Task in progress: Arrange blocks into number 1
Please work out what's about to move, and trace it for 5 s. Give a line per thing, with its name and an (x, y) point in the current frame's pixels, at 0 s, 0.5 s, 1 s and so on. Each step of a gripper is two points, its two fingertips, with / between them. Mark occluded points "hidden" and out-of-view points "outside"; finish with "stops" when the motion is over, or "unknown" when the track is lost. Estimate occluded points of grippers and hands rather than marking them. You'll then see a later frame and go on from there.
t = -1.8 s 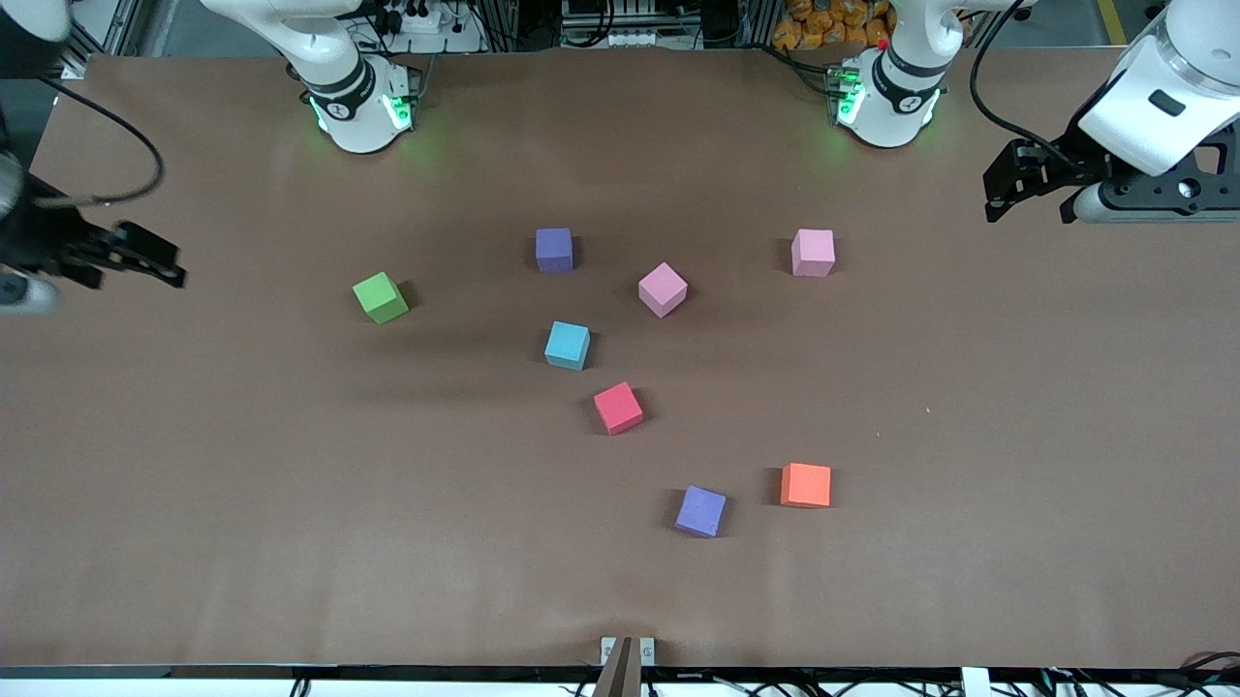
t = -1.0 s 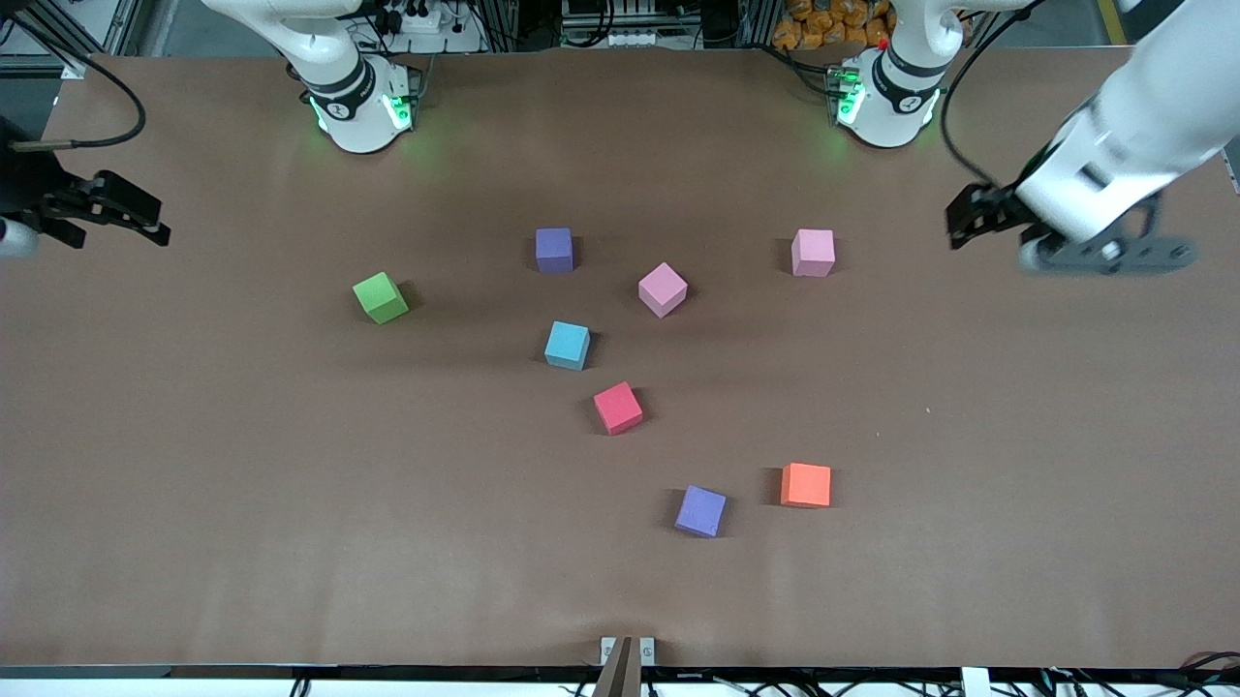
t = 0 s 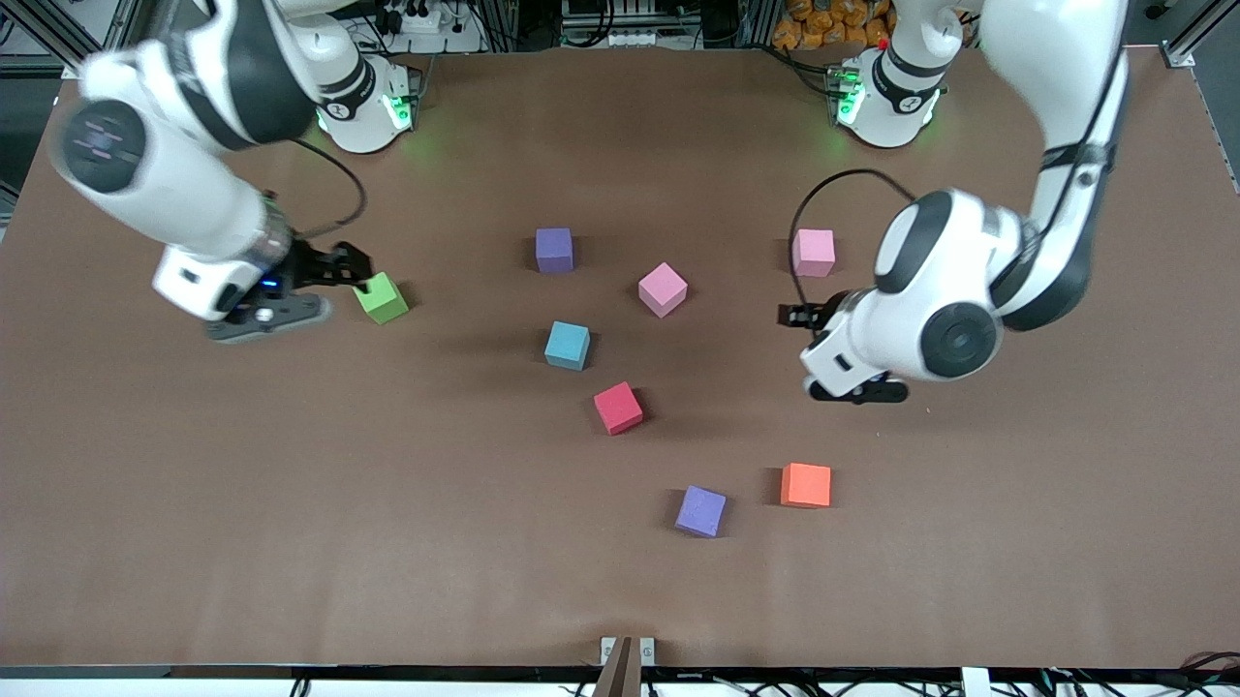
purple block: (554, 250) (554, 250) (554, 250) (554, 250) (554, 250) (554, 250) (555, 249) (568, 238) (594, 211) stops
robot's left gripper: (787, 314)/(835, 316) (767, 324)/(813, 323) (762, 326)/(808, 325) (763, 328)/(808, 326) (762, 328)/(808, 327) (762, 328)/(807, 327) (756, 328)/(801, 326) (759, 327)/(804, 325) (755, 326)/(799, 320) (707, 321)/(747, 306) (672, 305)/(710, 285)
robot's right gripper: (300, 303)/(364, 287) (414, 269)/(471, 258) (494, 230)/(547, 226) (530, 230)/(579, 228) (527, 236)/(575, 233) (529, 243)/(576, 239) (540, 247)/(570, 245) (554, 234)/(584, 232) (578, 203)/(604, 202) (582, 194)/(609, 193) (574, 196)/(620, 196)

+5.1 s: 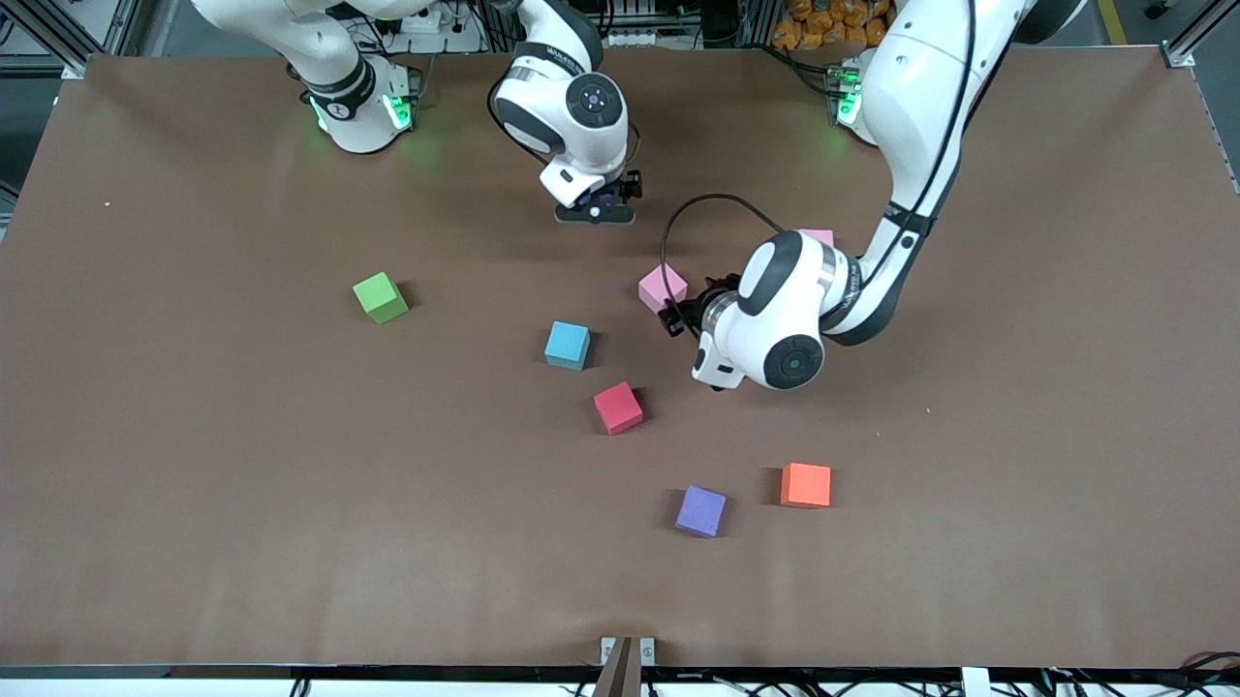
pink block: (663, 290) (663, 290) hidden (663, 290) (663, 290) (663, 291) (661, 292) (659, 276) (642, 195) (613, 115) (595, 144)
cyan block: (568, 345) (568, 345) (568, 345) (568, 345) (568, 345) (568, 349) (566, 355) (516, 368) (448, 378) (426, 381) (426, 381)
robot's left gripper: (668, 304)/(705, 284) (642, 312)/(675, 288) (642, 304)/(674, 277) (660, 285)/(691, 258) (655, 306)/(682, 278) (655, 310)/(681, 282) (646, 303)/(669, 281) (644, 287)/(669, 269) (626, 195)/(654, 183) (594, 110)/(623, 103) (576, 139)/(605, 135)
robot's right gripper: (572, 198)/(620, 200) (540, 235)/(593, 238) (462, 308)/(516, 316) (501, 332)/(549, 345) (535, 328)/(583, 340) (547, 336)/(595, 345) (556, 345)/(587, 349) (505, 360)/(537, 363) (420, 372)/(451, 374) (410, 374)/(440, 377) (410, 373)/(441, 377)

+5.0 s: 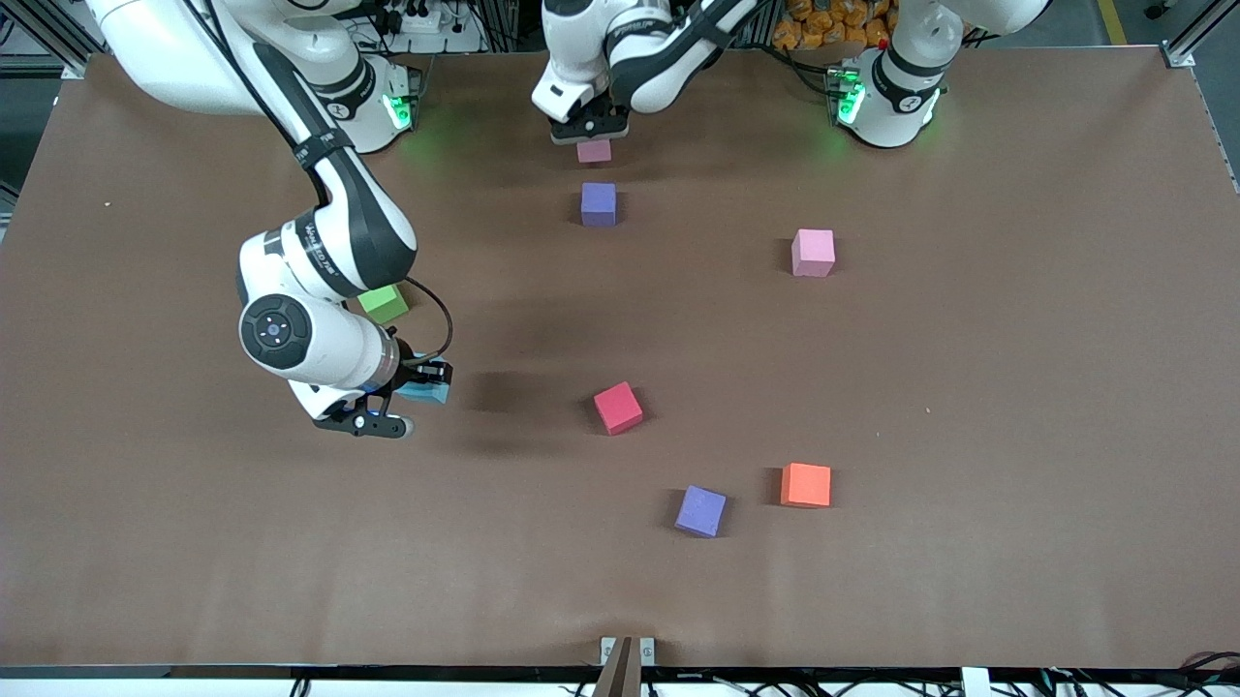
pink block: (595, 143) (595, 161) (597, 167) (597, 173) stops
cyan block: (426, 381) (430, 379) (435, 378) (437, 376) (447, 373) (471, 364) (488, 355) (516, 338) (547, 307) (575, 273) (588, 256)
robot's left gripper: (576, 139)/(605, 135) (577, 155)/(606, 154) (585, 167)/(614, 166) (585, 177)/(614, 176) (580, 180)/(608, 179) (580, 177)/(625, 174) (586, 168)/(636, 162) (619, 227)/(673, 221) (708, 313)/(764, 304) (792, 349)/(846, 336) (829, 377)/(883, 363)
robot's right gripper: (410, 373)/(441, 377) (413, 372)/(444, 375) (418, 370)/(448, 373) (419, 370)/(449, 373) (423, 369)/(453, 372) (452, 359)/(482, 361) (469, 348)/(499, 350) (495, 333)/(525, 335) (543, 295)/(571, 297) (569, 263)/(597, 264) (574, 250)/(602, 250)

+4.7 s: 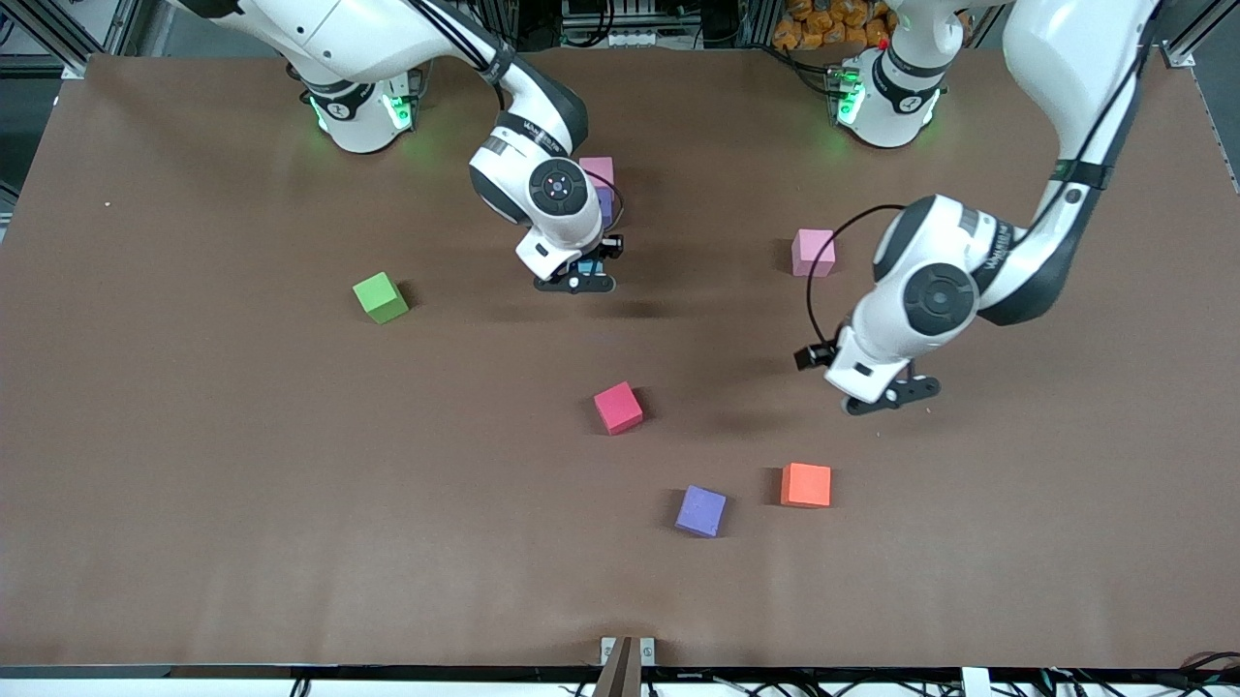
pink block: (814, 252) (814, 252) (814, 252) (814, 252) (814, 252) hidden hidden hidden hidden (769, 273) (707, 238)
robot's left gripper: (810, 364)/(864, 350) (837, 373)/(891, 359) (799, 302)/(852, 295) (780, 253)/(831, 250) (786, 247)/(836, 246) (802, 254)/(852, 254) (799, 254)/(848, 254) (803, 253)/(836, 253) (790, 276)/(822, 275) (729, 254)/(759, 251) (681, 229)/(710, 225)
robot's right gripper: (570, 257)/(598, 257) (574, 248)/(601, 248) (577, 242)/(603, 243) (576, 239)/(603, 240) (577, 239)/(605, 240) (568, 242)/(615, 245) (542, 284)/(593, 287) (513, 345)/(567, 351) (562, 377)/(616, 380) (591, 398)/(643, 388) (597, 405)/(647, 390)

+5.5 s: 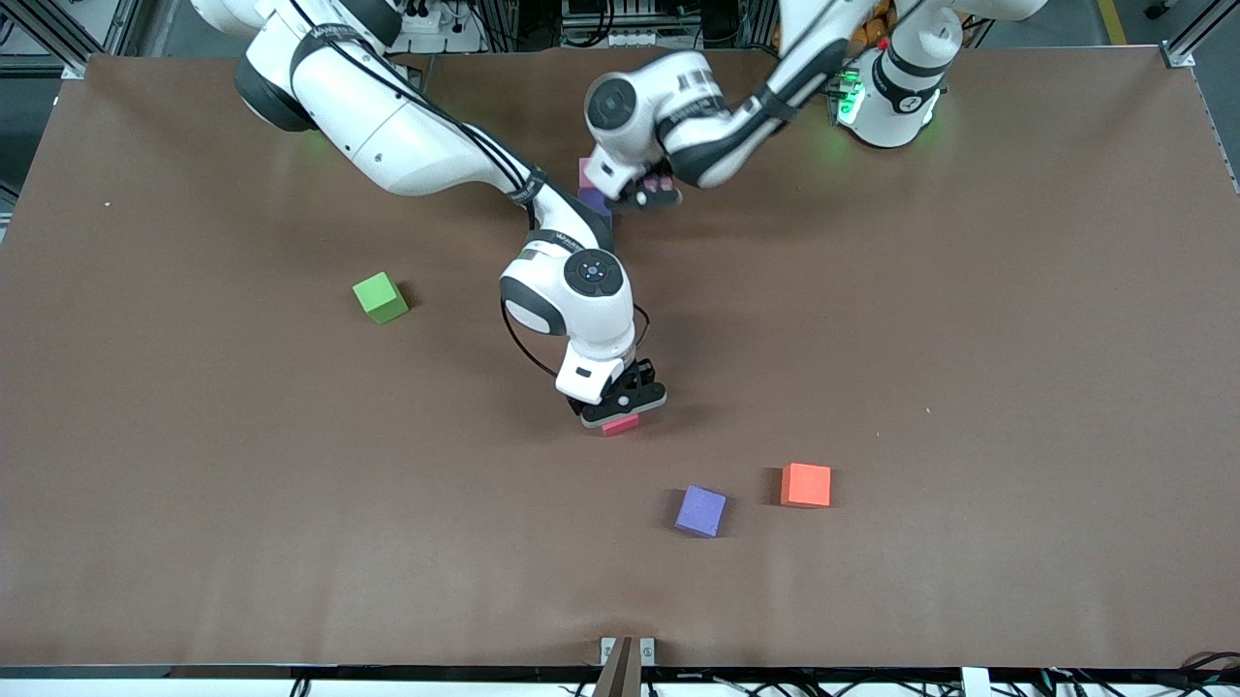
pink block: (653, 182) (622, 126) (608, 134) (600, 140) (598, 147) (599, 149) (600, 151) (601, 153) (601, 153) hidden (601, 153)
red block: (616, 410) (584, 437) (541, 410) (516, 395) (510, 391) (510, 391) (511, 390) (511, 389) (513, 388) (532, 371) (574, 333)
robot's left gripper: (638, 174)/(665, 171) (610, 117)/(636, 115) (598, 124)/(624, 121) (582, 129)/(608, 128) (582, 140)/(608, 139) (583, 144)/(609, 142) (582, 152)/(615, 150) (571, 153)/(616, 151) (575, 153)/(623, 149) (631, 234)/(683, 225) (747, 344)/(803, 329)
robot's right gripper: (595, 416)/(632, 403) (565, 441)/(598, 431) (522, 410)/(556, 404) (492, 393)/(526, 390) (489, 388)/(523, 385) (489, 387)/(523, 384) (490, 385)/(524, 383) (491, 385)/(524, 382) (492, 383)/(525, 380) (505, 371)/(538, 369) (553, 326)/(585, 326)

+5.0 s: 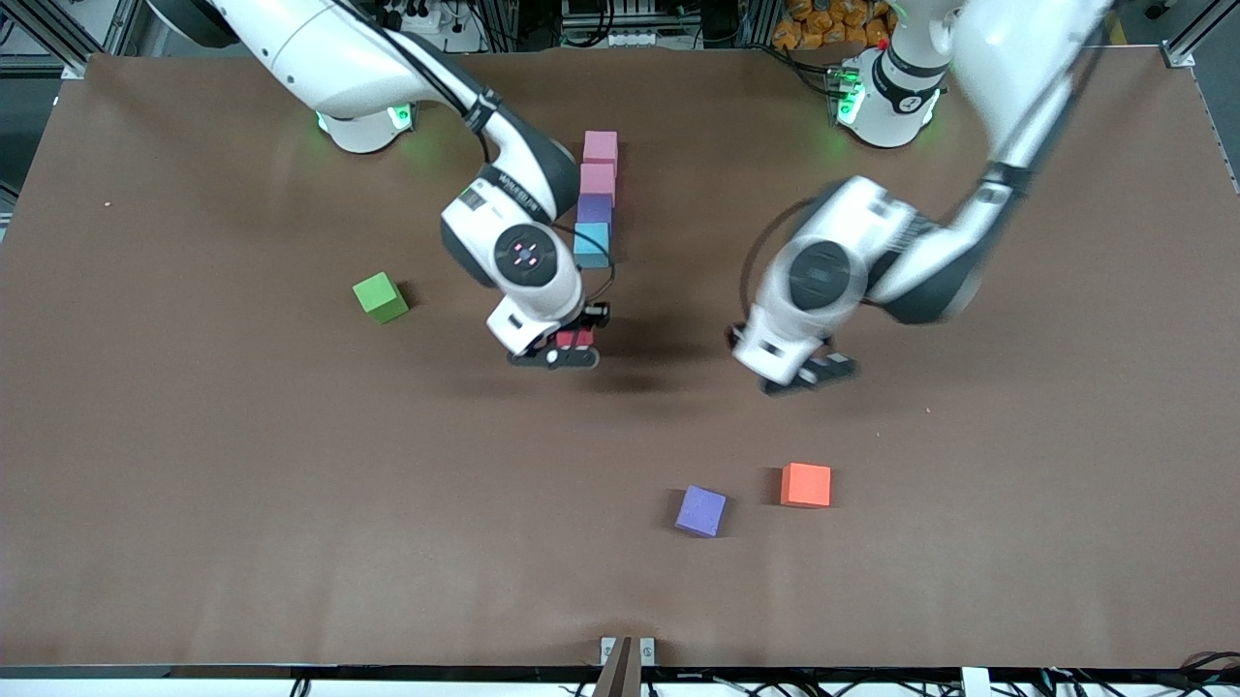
red block: (573, 333) (591, 290) (591, 279) stops
robot's left gripper: (746, 343)/(802, 328) (896, 397)/(957, 385) (888, 379)/(949, 369) (887, 353)/(950, 344) (895, 306)/(959, 300) (928, 300)/(996, 294) (952, 290)/(1027, 287) (1004, 259)/(1088, 259) (1012, 250)/(1098, 253) (1002, 241)/(1087, 245) (1020, 241)/(1105, 244)
robot's right gripper: (553, 326)/(585, 327) (571, 294)/(602, 294) (578, 278)/(608, 278) (576, 278)/(606, 278) (576, 277)/(606, 276) (573, 276)/(603, 276) (575, 276)/(604, 277) (570, 275)/(607, 277) (561, 277)/(610, 279) (554, 296)/(604, 302) (497, 315)/(553, 320)

